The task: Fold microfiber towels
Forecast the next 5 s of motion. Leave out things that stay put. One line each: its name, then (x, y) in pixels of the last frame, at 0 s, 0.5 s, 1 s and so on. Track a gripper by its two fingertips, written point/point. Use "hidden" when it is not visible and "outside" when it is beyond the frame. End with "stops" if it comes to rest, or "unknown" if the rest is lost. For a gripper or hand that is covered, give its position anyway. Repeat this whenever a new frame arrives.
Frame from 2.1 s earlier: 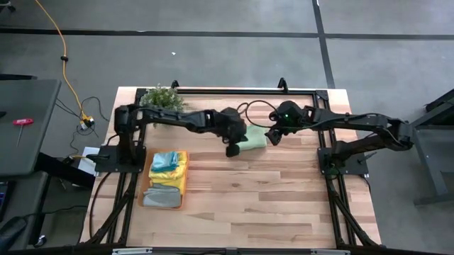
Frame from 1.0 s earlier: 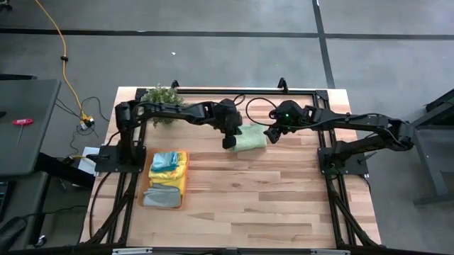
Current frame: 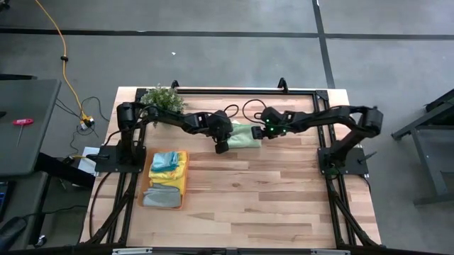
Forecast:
mint green microfiber towel: (244, 135) (244, 131) (247, 124) (241, 131) (219, 156) (185, 188) (168, 191) (163, 178) stops
robot's left gripper: (229, 138)/(229, 138) (229, 138)/(229, 138) (225, 118)/(225, 118) (185, 82)/(185, 82) (166, 83)/(166, 83) (168, 88)/(168, 88) (168, 88)/(168, 88) (167, 87)/(167, 87) (167, 87)/(167, 87) (164, 87)/(164, 87) (169, 100)/(169, 100)
robot's right gripper: (254, 136)/(261, 135) (251, 133)/(258, 134) (258, 122)/(258, 122) (252, 114)/(252, 114) (228, 148)/(228, 148) (188, 180)/(188, 180) (177, 181)/(177, 181) (172, 163)/(172, 163) (171, 157)/(173, 151) (201, 154)/(201, 144) (235, 159)/(237, 150)

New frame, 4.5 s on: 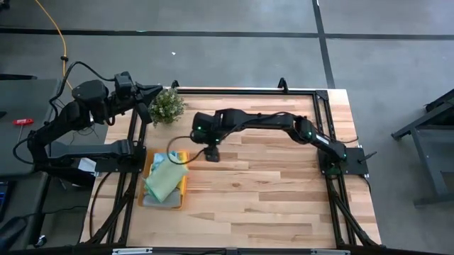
robot's left gripper: (164, 87)/(164, 87) (169, 100)/(169, 100) (182, 107)/(182, 107) (184, 116)/(184, 116) (184, 116)/(184, 116) (186, 133)/(186, 133) (175, 143)/(175, 143) (179, 149)/(179, 149) stops
robot's right gripper: (201, 154)/(201, 144) (235, 159)/(237, 150) (259, 130)/(261, 123) (286, 108)/(287, 99) (288, 108)/(290, 99) (288, 110)/(289, 101) (287, 111)/(288, 103) (286, 112)/(287, 106) (290, 122)/(290, 117) (297, 128)/(297, 128) (289, 131)/(289, 131)

